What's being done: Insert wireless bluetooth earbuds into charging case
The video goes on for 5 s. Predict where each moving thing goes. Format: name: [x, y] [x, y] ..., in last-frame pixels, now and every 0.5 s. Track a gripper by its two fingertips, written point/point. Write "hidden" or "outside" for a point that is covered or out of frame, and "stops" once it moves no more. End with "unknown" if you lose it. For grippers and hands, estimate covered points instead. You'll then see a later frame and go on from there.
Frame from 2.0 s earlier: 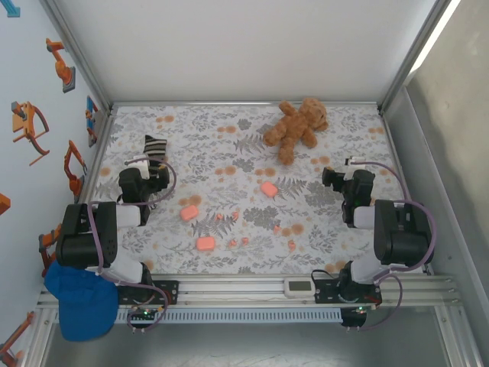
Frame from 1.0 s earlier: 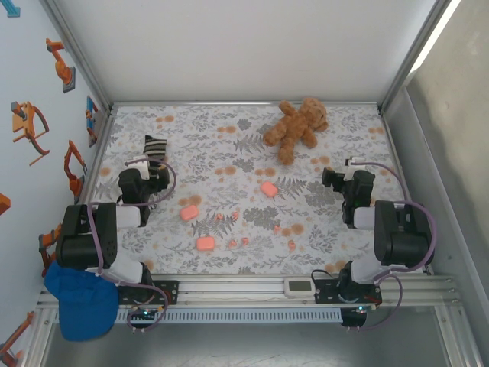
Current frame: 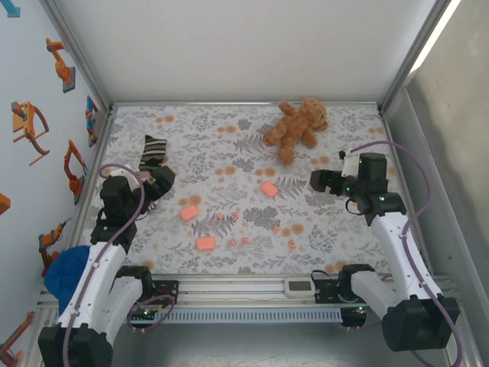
pink charging case: [268, 189] [268, 189] hidden hidden [268, 189] [268, 189] hidden hidden [254, 182] [238, 183] hidden
robot's left gripper: [154, 183]/[170, 170] [192, 198]/[210, 189] [189, 197]/[207, 188] [186, 198]/[206, 188] [186, 199]/[206, 189] [186, 200]/[206, 190] [181, 202]/[202, 192] [181, 200]/[201, 191] [199, 189]/[212, 186] [217, 189]/[228, 189] [228, 189]/[237, 189]
robot's right gripper: [314, 173]/[337, 175] [280, 186]/[303, 181] [268, 194]/[287, 186] [263, 190]/[281, 182] [264, 193]/[279, 185] [264, 195]/[277, 188] [265, 193]/[274, 188] [262, 184]/[271, 177] [247, 186]/[254, 175] [242, 192]/[247, 179] [242, 191]/[247, 179]

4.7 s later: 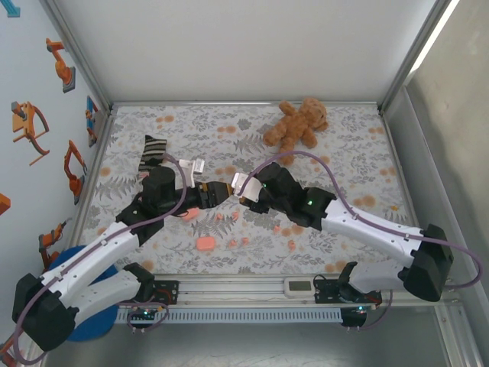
pink charging case: [238, 183] hidden hidden hidden [232, 183] [214, 173] [217, 175] [225, 180] stops
robot's left gripper: [222, 188]/[232, 188] [231, 190]/[239, 190] [237, 189]/[242, 189] [239, 189]/[242, 189] [228, 186]/[231, 187] [211, 177]/[214, 178] [216, 180]/[218, 184] [223, 182]/[225, 187] stops
robot's right gripper: [241, 193]/[246, 180] [241, 192]/[246, 179] [241, 192]/[246, 179] [240, 194]/[247, 177] [243, 194]/[256, 169] [254, 186]/[265, 167] [245, 185]/[251, 169] [236, 187]/[240, 169] [234, 185]/[240, 168] stops

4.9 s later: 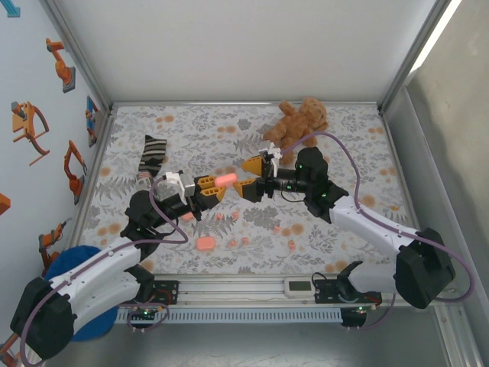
robot's right gripper: [235, 183]/[241, 166] [234, 181]/[241, 165] [233, 174]/[240, 156] [241, 173]/[250, 159] [262, 184]/[274, 178] [270, 206]/[284, 204] [271, 212]/[287, 212] [270, 215]/[285, 215] [266, 219]/[278, 219] [266, 224]/[276, 223] [267, 229]/[276, 228]

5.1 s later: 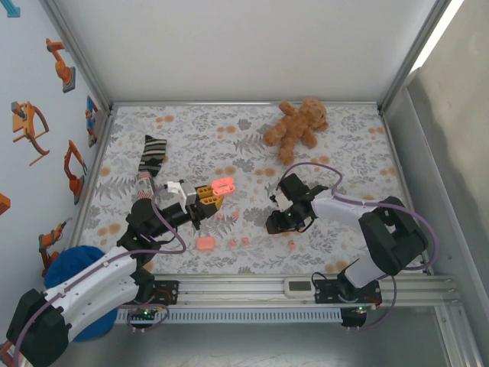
pink charging case: [222, 187] [222, 187] [222, 187] [221, 187] [225, 187] [231, 187] [232, 186] [232, 186] [233, 185] [231, 186] [229, 188]
pink earbud: hidden hidden hidden hidden [265, 204] [252, 183] hidden hidden hidden hidden hidden
robot's left gripper: [220, 192]/[222, 196] [220, 191]/[222, 196] [219, 191]/[222, 196] [218, 192]/[221, 196] [222, 192]/[224, 197] [228, 192]/[231, 196] stops
robot's right gripper: [268, 230]/[277, 229] [270, 230]/[277, 229] [271, 230]/[276, 230] [270, 225]/[274, 224] [264, 198]/[268, 196] [251, 183]/[255, 178] [236, 182]/[239, 177] [230, 182]/[233, 177] [229, 184]/[232, 179] [226, 187]/[234, 174] [233, 177]/[252, 156]

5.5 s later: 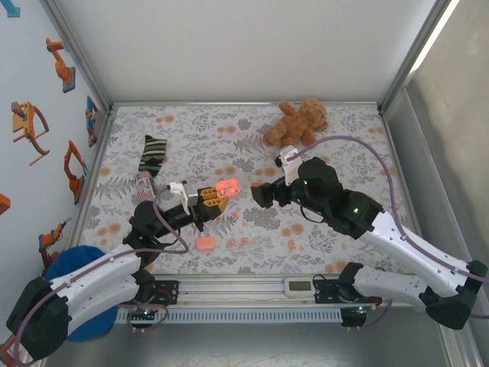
pink charging case: [227, 189] [226, 190] [224, 192] [223, 193] [222, 193] [220, 193] [218, 194] stops
pink earbud: [232, 190] [231, 192] [230, 194] [228, 195] [228, 195] [226, 195] [224, 195] stops
robot's left gripper: [225, 194]/[227, 199] [218, 196]/[220, 201] [220, 198]/[222, 202] [220, 198]/[223, 202] [219, 198]/[222, 203] [217, 198]/[220, 203] [216, 198]/[219, 203] [214, 199]/[216, 203] stops
robot's right gripper: [253, 182]/[279, 168] [281, 218]/[300, 218] [286, 244]/[299, 245] [283, 244]/[297, 245] [281, 243]/[293, 244] [280, 243]/[290, 243] [280, 244]/[288, 243] [282, 245]/[287, 244] [281, 243]/[285, 242] [282, 240]/[286, 239] [274, 240]/[279, 239]

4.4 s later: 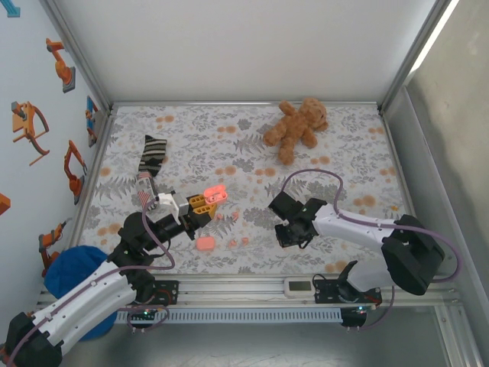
robot's right gripper: [282, 240]/[286, 239] [276, 240]/[281, 239] [272, 242]/[282, 239] [272, 242]/[284, 239] [276, 245]/[287, 241] [277, 243]/[288, 240] [271, 241]/[280, 239] stops

